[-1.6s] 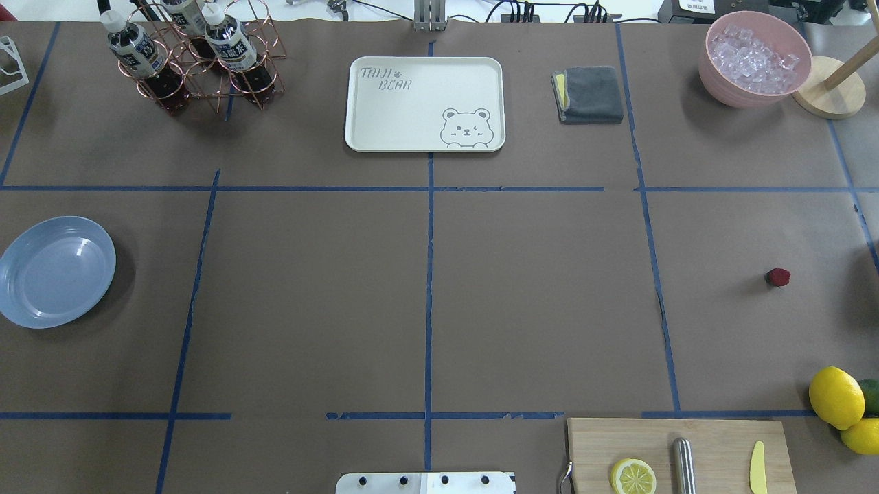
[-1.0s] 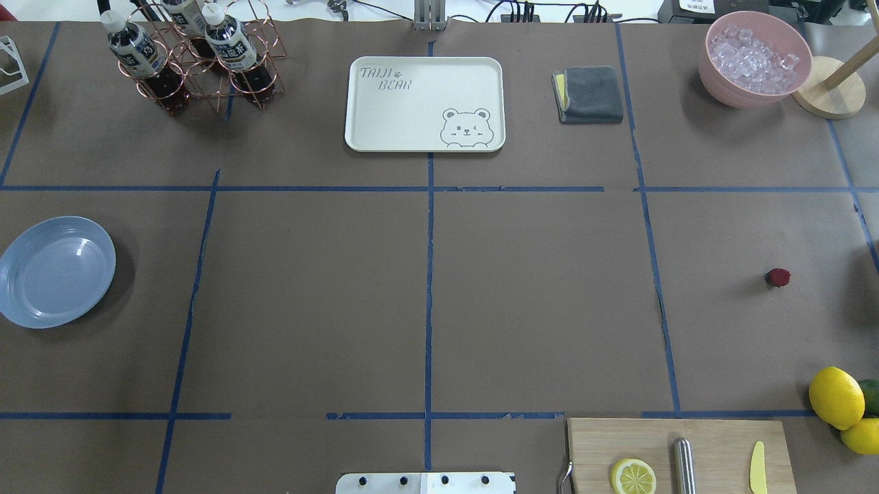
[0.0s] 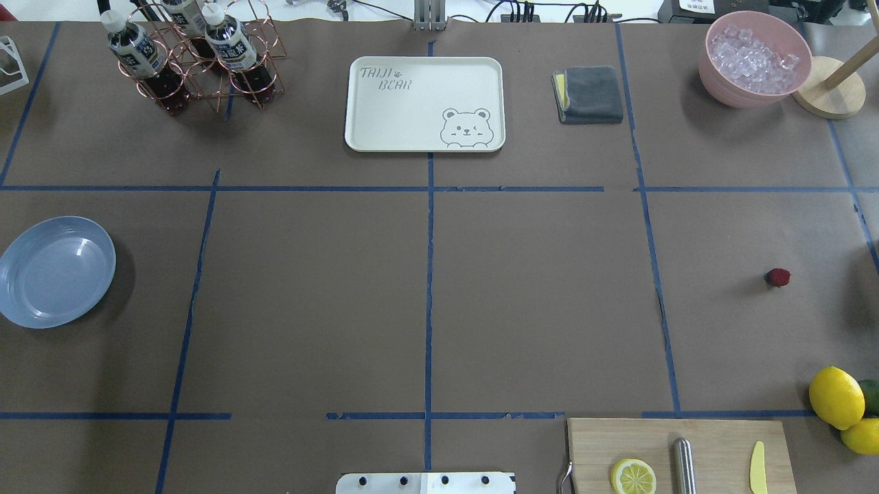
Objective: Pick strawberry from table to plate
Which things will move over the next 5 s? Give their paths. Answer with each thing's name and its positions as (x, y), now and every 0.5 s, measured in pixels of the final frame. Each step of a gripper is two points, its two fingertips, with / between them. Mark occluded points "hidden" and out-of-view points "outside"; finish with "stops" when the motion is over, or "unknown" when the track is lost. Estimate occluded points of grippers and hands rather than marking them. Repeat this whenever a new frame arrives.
blue plate: (56, 272) (56, 272) (56, 272) (56, 272) (59, 270) (78, 259) (152, 193) (279, 165) (389, 240) (416, 277) (422, 285)
robot's left gripper: outside outside outside/(18, 265) outside/(21, 269) (4, 271)/(7, 271) (17, 266)/(20, 266) (76, 171)/(78, 170) (228, 182)/(231, 181) (339, 269)/(341, 268) (361, 302)/(364, 301) (354, 300)/(376, 288)

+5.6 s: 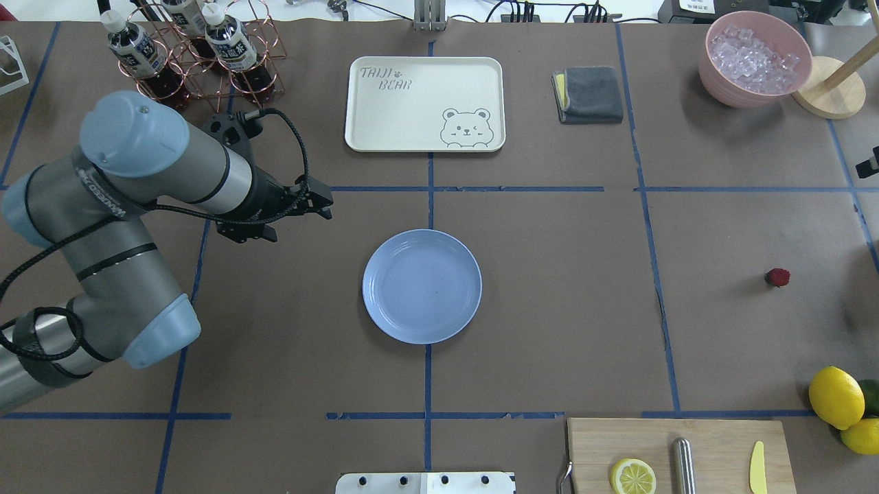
red strawberry: (777, 277) (777, 277) (777, 277) (777, 277) (742, 258) (694, 231) (638, 211) (509, 251) (446, 271) (416, 281) (416, 281)
robot's left gripper: (275, 234)/(325, 214) (202, 181)/(258, 167) (175, 175)/(231, 162) (174, 174)/(231, 162) (175, 175)/(231, 163) (146, 161)/(203, 148) (59, 145)/(120, 146) outside/(4, 145) outside outside outside
robot's right gripper: (858, 175)/outside (778, 227)/(824, 226) (750, 262)/(797, 260) (750, 272)/(793, 270) (763, 276)/(782, 275) (743, 255)/(759, 255) (620, 208)/(638, 209) (496, 248)/(515, 250) (419, 275)/(437, 276) (403, 282)/(420, 283) (406, 280)/(425, 281)

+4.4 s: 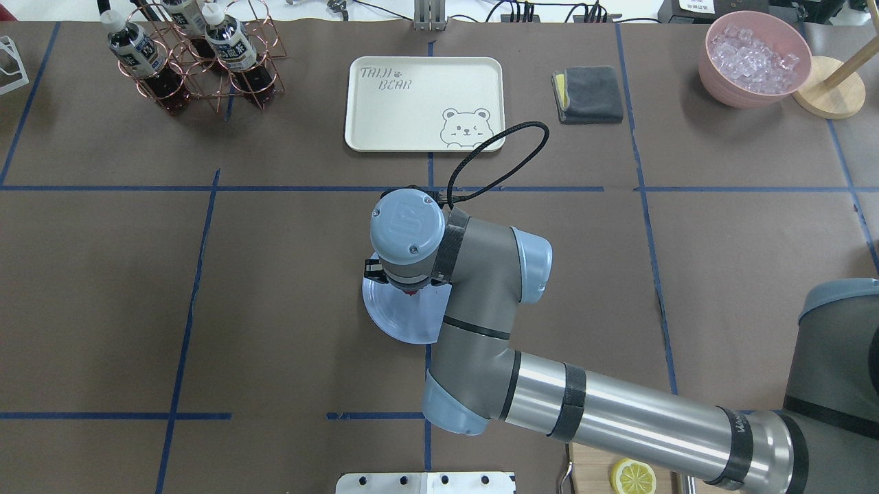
robot's right gripper: (403, 282)/(420, 283) (406, 281)/(423, 282) (401, 266)/(447, 269) (508, 225)/(564, 224) (689, 181)/(745, 172) outside outside outside outside outside outside

